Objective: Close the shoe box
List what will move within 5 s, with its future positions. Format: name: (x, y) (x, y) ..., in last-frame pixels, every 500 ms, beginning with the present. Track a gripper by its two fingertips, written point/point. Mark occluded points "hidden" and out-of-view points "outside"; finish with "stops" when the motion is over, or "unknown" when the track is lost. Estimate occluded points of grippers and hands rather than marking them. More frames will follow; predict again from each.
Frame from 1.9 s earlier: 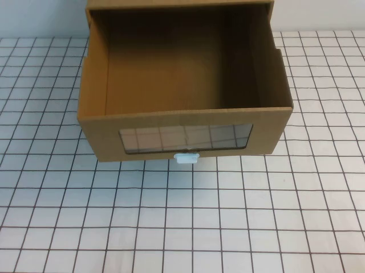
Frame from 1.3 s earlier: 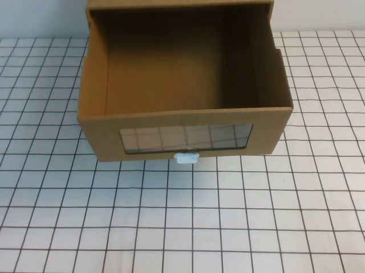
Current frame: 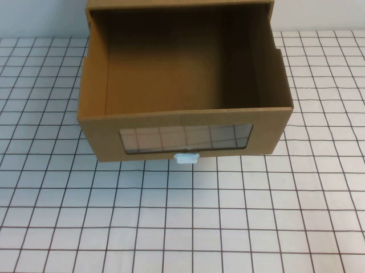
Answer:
brown cardboard shoe box drawer: (184, 84) (184, 84) (184, 84) (184, 84) (184, 84) (184, 84) (184, 84) (184, 84) (184, 84) (184, 83) (183, 73)
right gripper: outside outside outside outside outside outside outside (252, 136)/(252, 147) (186, 170)/(186, 181) (144, 177)/(144, 185) (151, 116)/(151, 124)

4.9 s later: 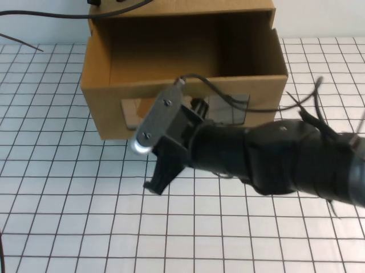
brown cardboard shoe box drawer: (183, 76) (182, 59) (182, 54) (181, 49) (180, 44) stops
right gripper: (153, 125)/(153, 133) (145, 82)/(145, 90) (148, 65)/(148, 73) (151, 52)/(151, 60) outside outside outside outside outside outside outside

